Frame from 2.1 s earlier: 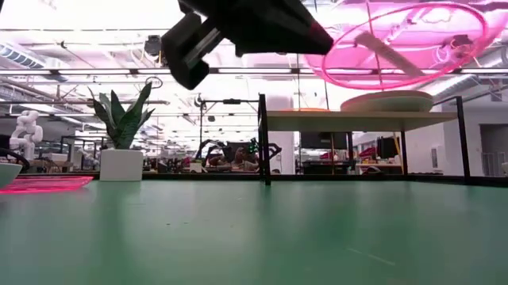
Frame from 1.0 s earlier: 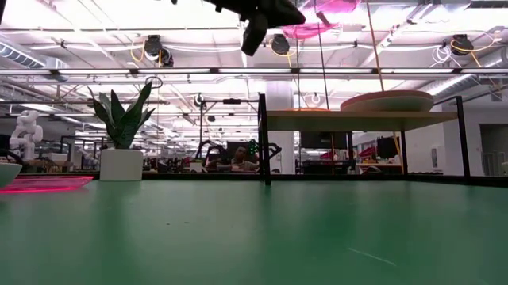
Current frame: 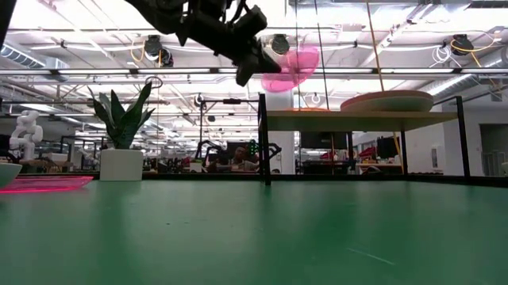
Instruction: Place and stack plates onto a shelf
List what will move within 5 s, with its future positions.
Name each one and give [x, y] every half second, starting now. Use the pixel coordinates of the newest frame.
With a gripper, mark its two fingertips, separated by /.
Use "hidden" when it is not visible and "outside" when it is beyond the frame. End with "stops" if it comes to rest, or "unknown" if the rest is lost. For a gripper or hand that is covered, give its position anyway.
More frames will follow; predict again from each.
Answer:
translucent pink plate: [291, 69] [293, 66] [295, 89] [296, 96] [300, 101] [303, 106] [303, 112] stops
robot's left gripper: [280, 69]/[280, 70] [287, 69]/[287, 69] [286, 92]/[286, 92] [285, 92]/[286, 95] [286, 85]/[288, 95] [283, 84]/[292, 94] [280, 63]/[290, 63] [257, 40]/[262, 31] [217, 42]/[208, 20] [147, 3]/outside [111, 38]/[55, 11]

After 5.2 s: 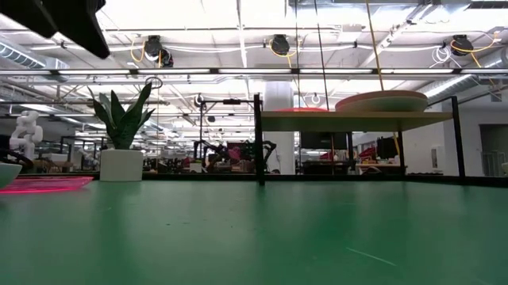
cream plate: [506, 169] [506, 169] [506, 169] [501, 175] [478, 148] [437, 81] [399, 42] [373, 26] [362, 37] [365, 54] [374, 68]
robot's left gripper: [110, 57]/[56, 36] [118, 55]/[68, 34] [119, 55]/[70, 35] [121, 54]/[73, 34] [129, 49]/[85, 29] [140, 51]/[103, 33] [141, 51]/[104, 33] [140, 51]/[105, 31] [142, 48]/[108, 24] [139, 70]/[106, 51] [135, 70]/[101, 47]
robot's right gripper: outside outside outside outside outside [484, 82]/[484, 82] [417, 44]/[417, 44] [387, 25]/[386, 25] [370, 41]/[370, 41] [365, 60]/[365, 60] [368, 89]/[368, 89]

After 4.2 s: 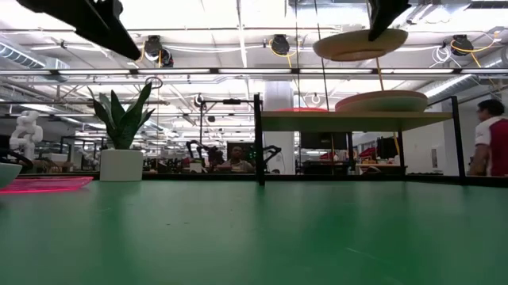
cream plate: [360, 45] [369, 59] [377, 73] [384, 84] [383, 94] stops
robot's left gripper: [141, 57]/[107, 35] [139, 70]/[106, 50] [131, 68]/[94, 43] [129, 68]/[93, 41] [131, 67]/[94, 41] [132, 67]/[94, 42] [126, 71]/[84, 47] [98, 104]/[55, 93] [83, 126]/[74, 132] [63, 148]/[58, 158] [48, 155]/[53, 161]
robot's right gripper: [368, 47]/[368, 47] [367, 75]/[367, 75] [370, 87]/[370, 87] [377, 82]/[377, 82] [381, 98]/[381, 98] [380, 93]/[380, 93] [368, 69]/[368, 70] [350, 63]/[349, 65] [352, 71]/[350, 73] [344, 102]/[341, 103] [338, 114]/[335, 115]

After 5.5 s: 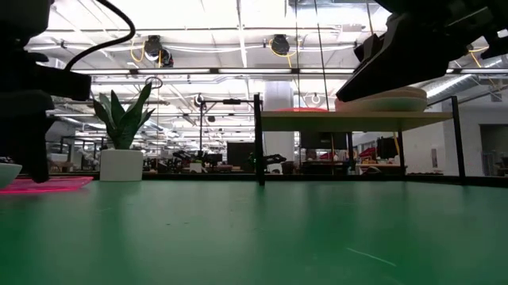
robot's left gripper: [37, 174]/[42, 183] [39, 188]/[37, 197] [40, 191]/[38, 194] [39, 191]/[38, 193] [37, 192]/[36, 194] [36, 192]/[34, 195] [34, 192]/[31, 195] [33, 191]/[25, 196] [19, 184]/[10, 189] [18, 182]/[10, 187] [19, 186]/[11, 191]

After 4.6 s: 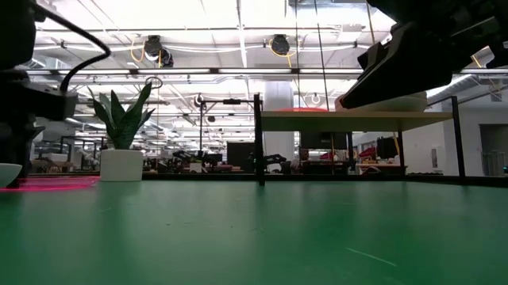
translucent pink plate: [48, 184] [48, 183] [51, 178] [70, 154] [89, 129] [161, 96] [233, 62] [284, 49] [292, 75] [294, 77] [296, 76]
robot's left gripper: [19, 185]/[11, 190] [19, 187]/[11, 192] [10, 190]/[9, 191] [10, 179]/[9, 179] [58, 122]/[57, 122] [156, 55]/[156, 55] [236, 28]/[236, 29] [269, 57]/[269, 57] [285, 85]/[285, 85] [290, 80]/[290, 80] [290, 80]/[290, 80]
robot's right gripper: [338, 115]/[335, 116] [338, 114]/[334, 115] [338, 114]/[334, 114] [338, 114]/[334, 114] [326, 86]/[323, 89] [334, 74]/[331, 78] [349, 55]/[345, 60] [348, 47]/[344, 52] [357, 46]/[352, 51] [376, 29]/[369, 35] [372, 6]/[365, 13]

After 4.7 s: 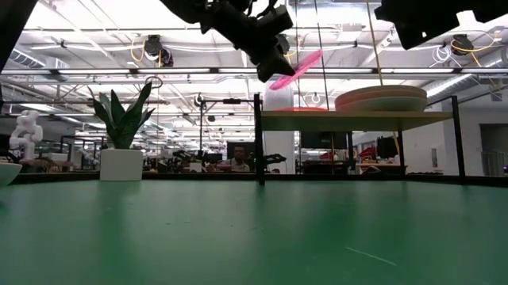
translucent pink plate: [296, 70] [296, 79] [297, 88] [298, 97] [302, 104] [302, 106] stops
robot's left gripper: [293, 72]/[293, 73] [289, 93]/[289, 94] [292, 95]/[292, 95] [294, 97]/[294, 97] [295, 95]/[296, 98] [296, 90]/[299, 99] [269, 59]/[274, 64] [197, 58]/[194, 51] [154, 64]/[143, 52] [139, 56]/[124, 36] [104, 49]/[71, 20]
robot's right gripper: [376, 25]/[368, 32] outside/[366, 5] [375, 4]/[368, 10] [377, 2]/[369, 9] outside/[374, 6] outside/[376, 5] [367, 21]/[363, 25] [308, 78]/[309, 78] [314, 100]/[314, 100] [316, 108]/[316, 108] [312, 88]/[312, 88]

